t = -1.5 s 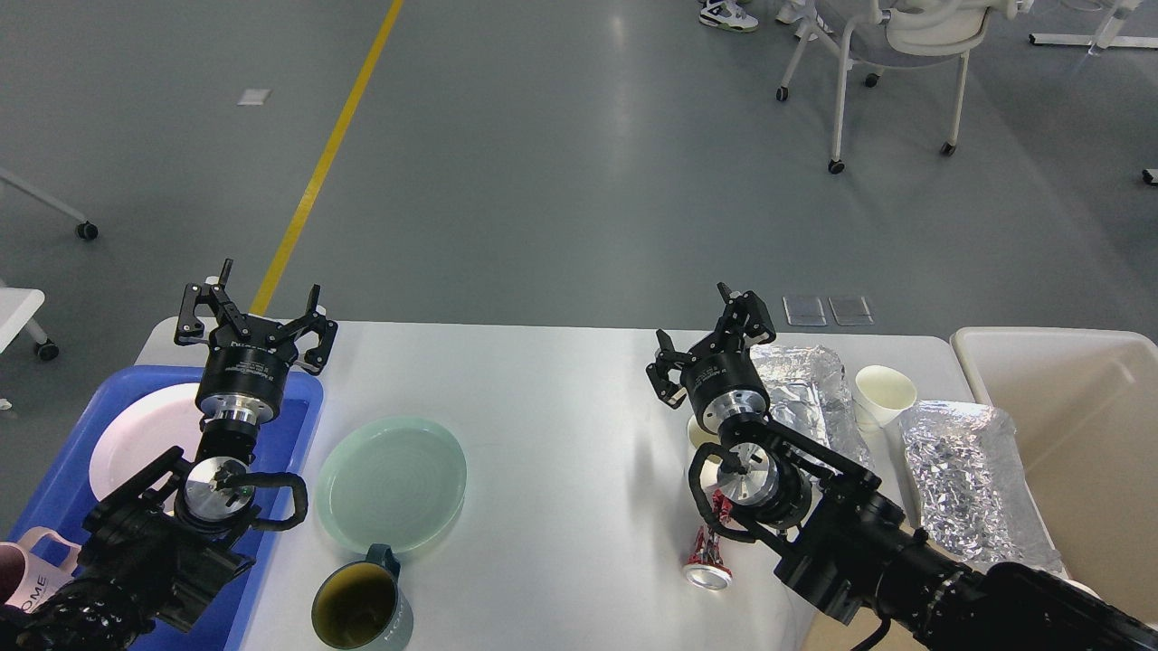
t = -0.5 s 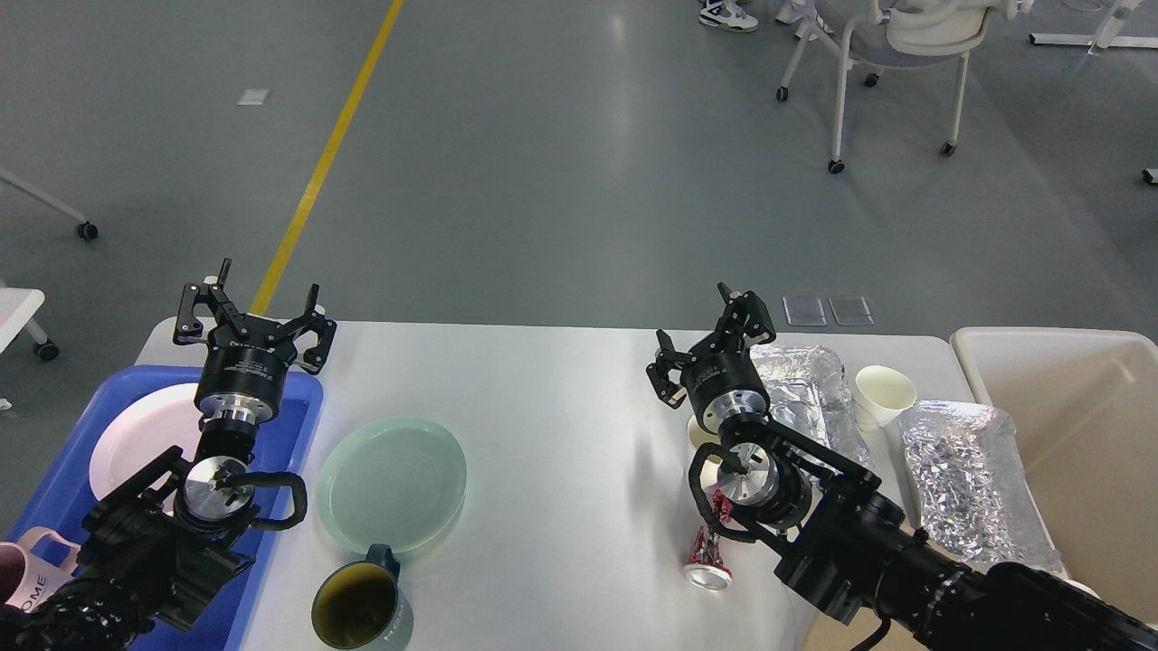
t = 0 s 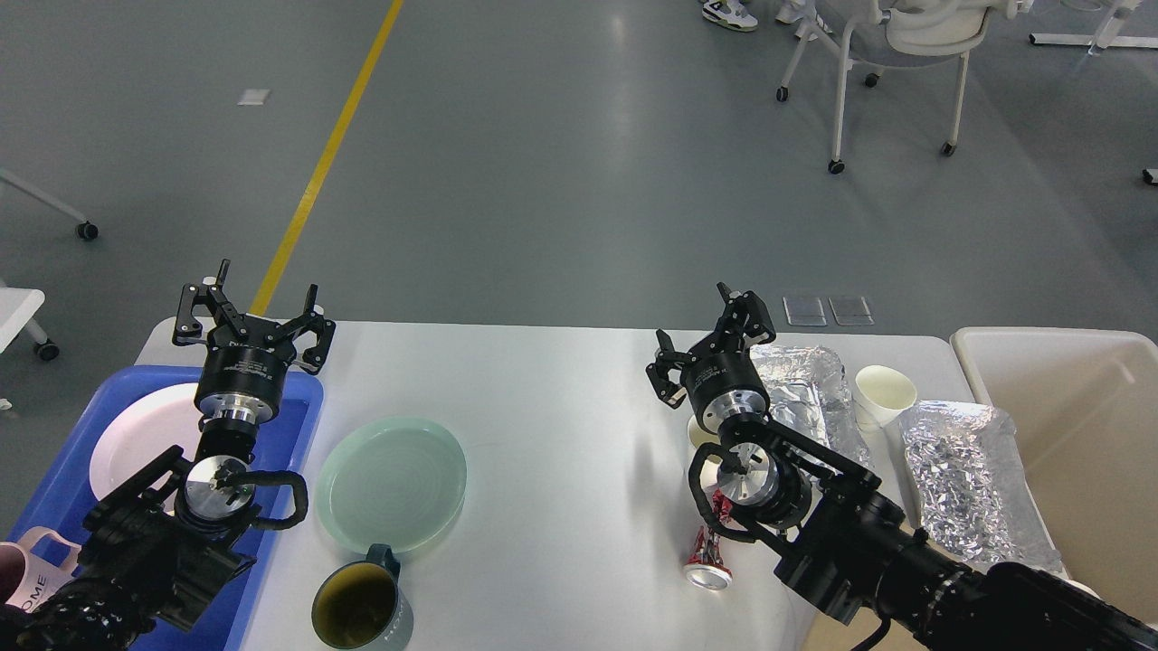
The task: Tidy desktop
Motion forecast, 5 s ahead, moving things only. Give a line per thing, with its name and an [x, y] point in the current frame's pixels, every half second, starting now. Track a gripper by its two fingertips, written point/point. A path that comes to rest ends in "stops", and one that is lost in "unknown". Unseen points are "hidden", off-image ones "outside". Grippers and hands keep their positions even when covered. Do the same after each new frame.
robot's left gripper: [236, 263]/[313, 287] [244, 232]/[315, 267] [284, 153]/[327, 215] [316, 46]/[329, 120] outside/[293, 10] [344, 27]/[319, 86] [434, 221]/[378, 229] [465, 335]/[407, 323] [408, 270]/[340, 251] [448, 285]/[382, 255] [452, 293]/[386, 262]

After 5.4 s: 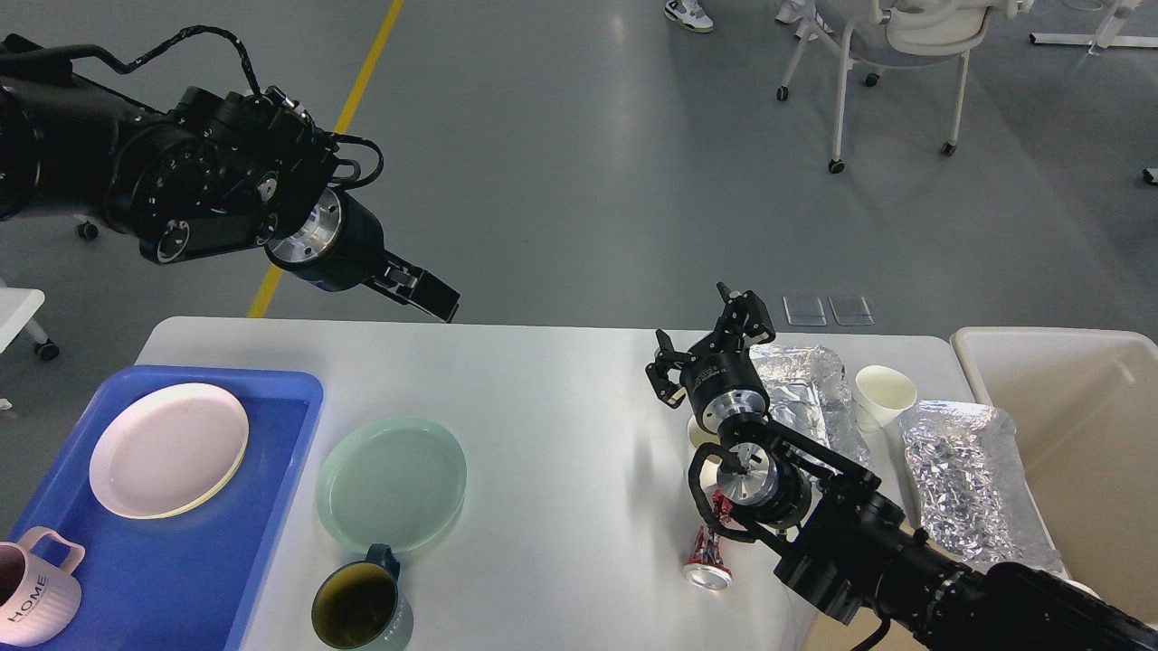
teal HOME mug: [362, 608] [362, 608] [362, 608] [362, 608] [362, 608] [362, 608] [361, 609] [358, 613] [350, 611] [315, 494] [249, 465]
robot's left gripper: [451, 307]/[386, 277] [453, 331]/[390, 301] [477, 394]/[415, 367] [434, 533]/[374, 505] [359, 585]/[301, 555] [353, 611]/[300, 582] [342, 626]/[297, 603] [333, 619]/[325, 616] [326, 617]/[326, 617] [272, 500]/[272, 500] [226, 450]/[226, 450]

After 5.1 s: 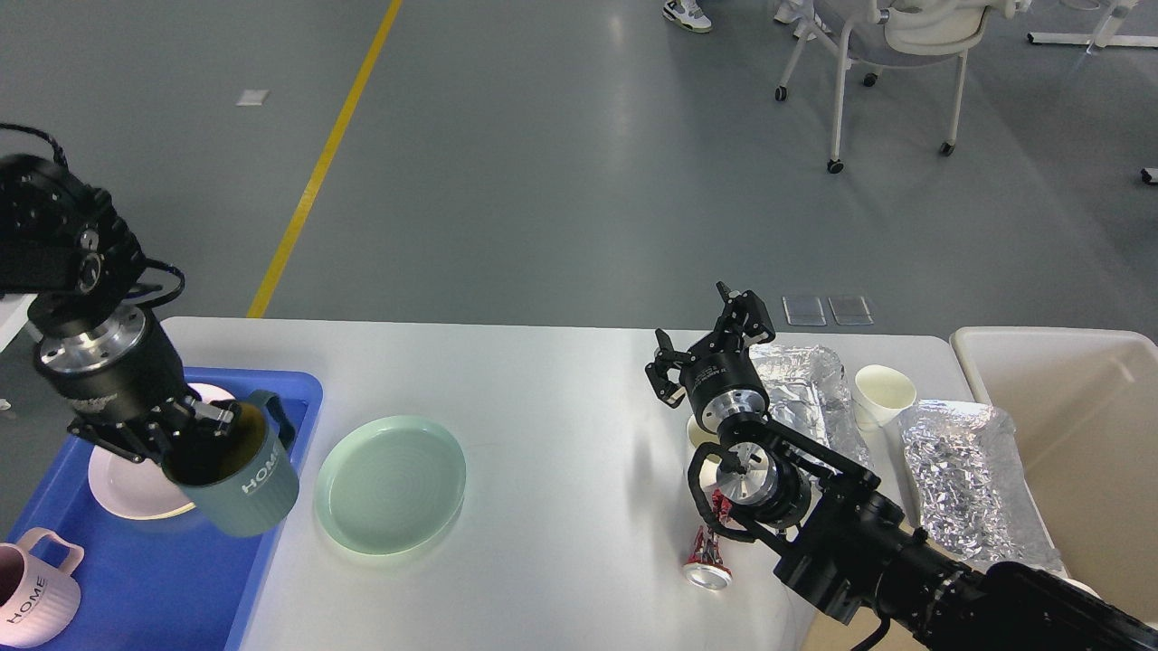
teal HOME mug: [235, 467] [171, 558] [141, 573] [144, 567] [130, 556] [123, 550] stops
robot's left gripper: [200, 479]/[200, 479] [127, 569]/[127, 569] [116, 580]/[101, 580] [159, 526]/[79, 528] [155, 505]/[64, 511] [182, 442]/[88, 453] [329, 353]/[249, 367] [383, 478]/[308, 487] [415, 519]/[365, 537] [370, 530]/[332, 544] [351, 530]/[313, 548]

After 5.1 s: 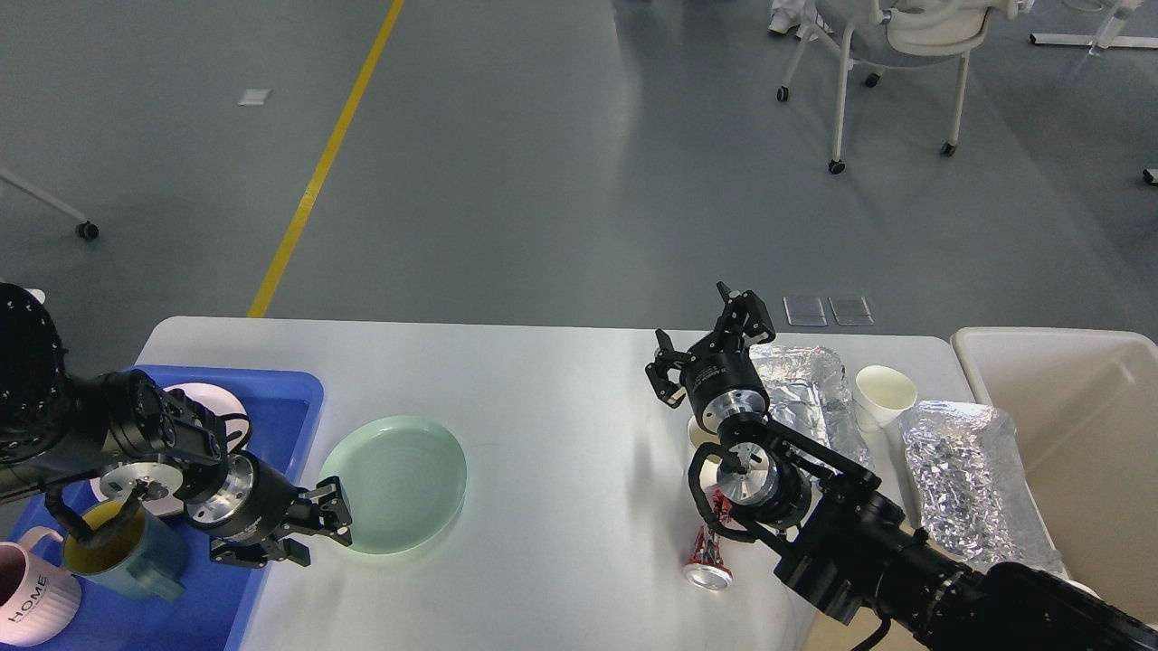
light green plate: [393, 486] [393, 486] [393, 486] [392, 487] [389, 492] [402, 508] [410, 526] [370, 425] [316, 334] [226, 411] [179, 430]
robot's left gripper: [344, 534]/[306, 552] [339, 519]/[303, 537] [341, 530]/[318, 542] [338, 533]/[322, 542] [336, 539]/[323, 545] [332, 543]/[331, 543] [331, 556]/[331, 556] [272, 432]/[272, 432] [212, 346]/[212, 346] [115, 405]/[115, 405] [72, 442]/[72, 442]

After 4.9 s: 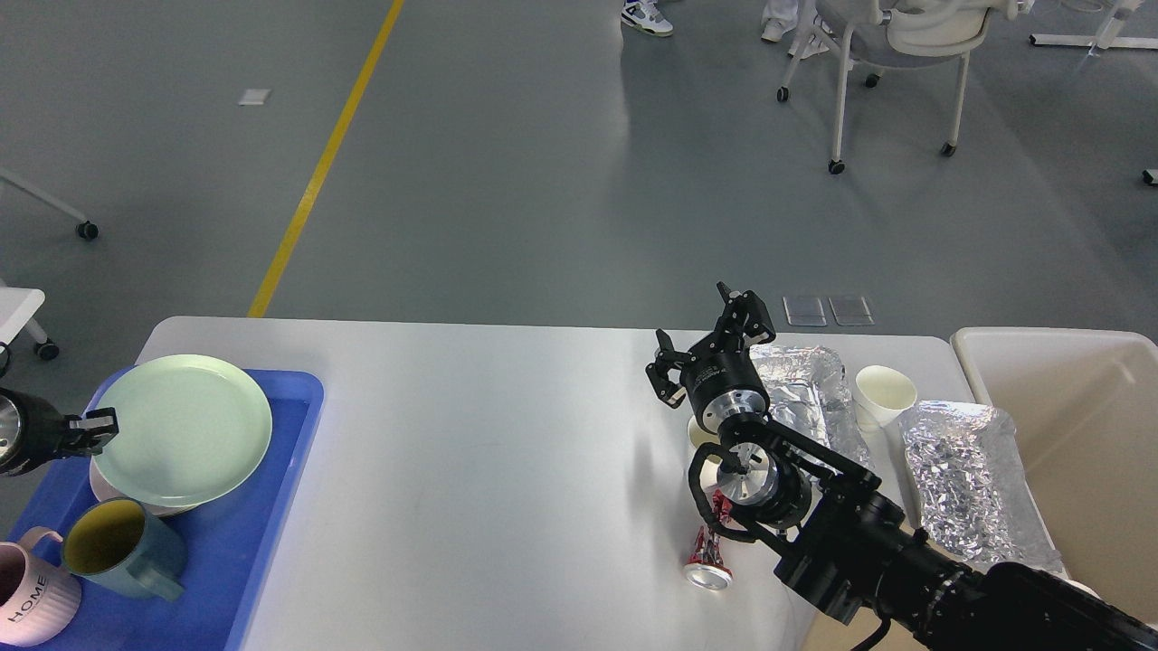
robot's left gripper: [80, 443]/[80, 443] [80, 421]/[43, 431] [112, 393]/[36, 415] [163, 339]/[104, 386] [208, 316]/[169, 375] [207, 205]/[241, 273] [177, 165]/[256, 207] [219, 217]/[292, 257] [230, 253]/[305, 284] stops

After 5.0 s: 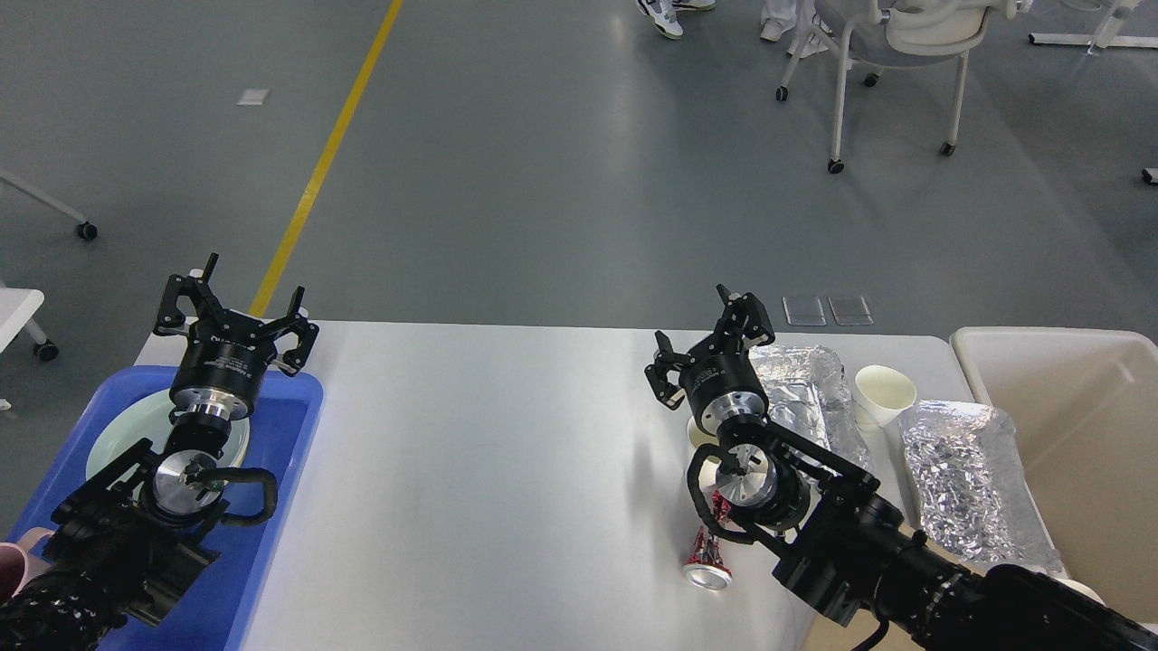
robot's right gripper: [722, 288]/[666, 330] [710, 245]/[656, 291] [835, 148]/[811, 210] [873, 195]/[902, 246] [832, 300]/[868, 354] [782, 465]/[860, 492] [790, 471]/[874, 490] [911, 490]/[1000, 526] [996, 619]/outside outside outside

